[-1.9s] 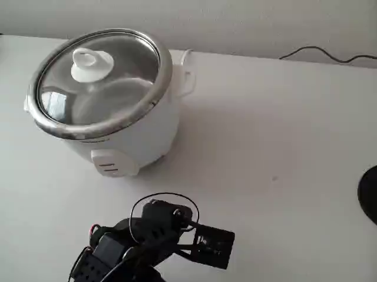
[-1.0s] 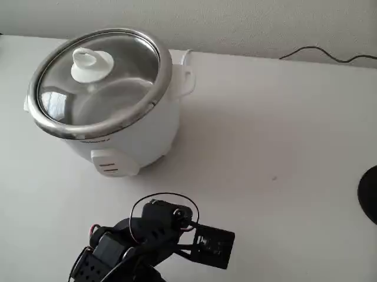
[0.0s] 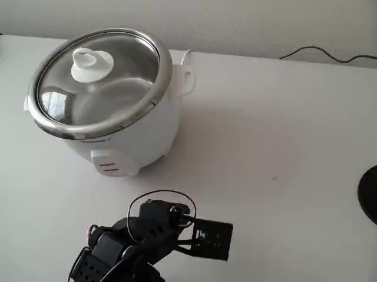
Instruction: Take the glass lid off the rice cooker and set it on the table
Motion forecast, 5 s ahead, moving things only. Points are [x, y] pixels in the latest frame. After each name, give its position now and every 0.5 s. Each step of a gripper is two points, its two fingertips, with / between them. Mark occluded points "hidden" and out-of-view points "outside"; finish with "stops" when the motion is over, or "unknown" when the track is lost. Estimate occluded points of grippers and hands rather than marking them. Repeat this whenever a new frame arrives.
glass lid with white knob: [98, 79] [98, 79] [98, 79] [98, 79] [98, 79] [98, 79] [98, 79] [98, 79] [100, 78] [101, 78] [100, 67]
gripper: [191, 215]/[191, 212] [176, 207]/[175, 204] [157, 196]/[156, 194] [138, 165]/[136, 155] [102, 96]/[96, 82] [94, 59]/[85, 36] [76, 51]/[67, 28] [91, 48]/[83, 26] [97, 43]/[96, 41] [99, 41]/[99, 41] [97, 34]/[97, 34]

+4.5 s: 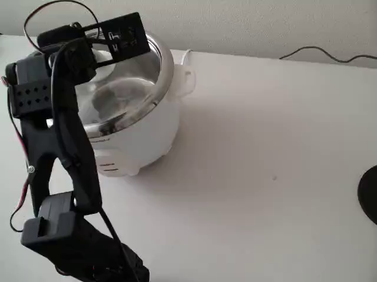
glass lid with white knob: [101, 78] [100, 67] [100, 56] [158, 65] [223, 120] [276, 157] [298, 164] [285, 159] [255, 164] [254, 166] [251, 164]
gripper: [99, 41]/[99, 41] [97, 34]/[97, 34] [92, 12]/[92, 12] outside [218, 71]/[218, 71] [281, 115]/[281, 115] [313, 124]/[313, 124] [286, 114]/[286, 114] [260, 135]/[260, 135] [257, 139]/[258, 132] [240, 129]/[241, 88]

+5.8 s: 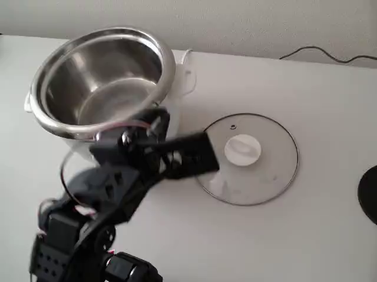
gripper: [167, 113]/[166, 112] [183, 178]/[183, 178] [182, 196]/[182, 196] stops

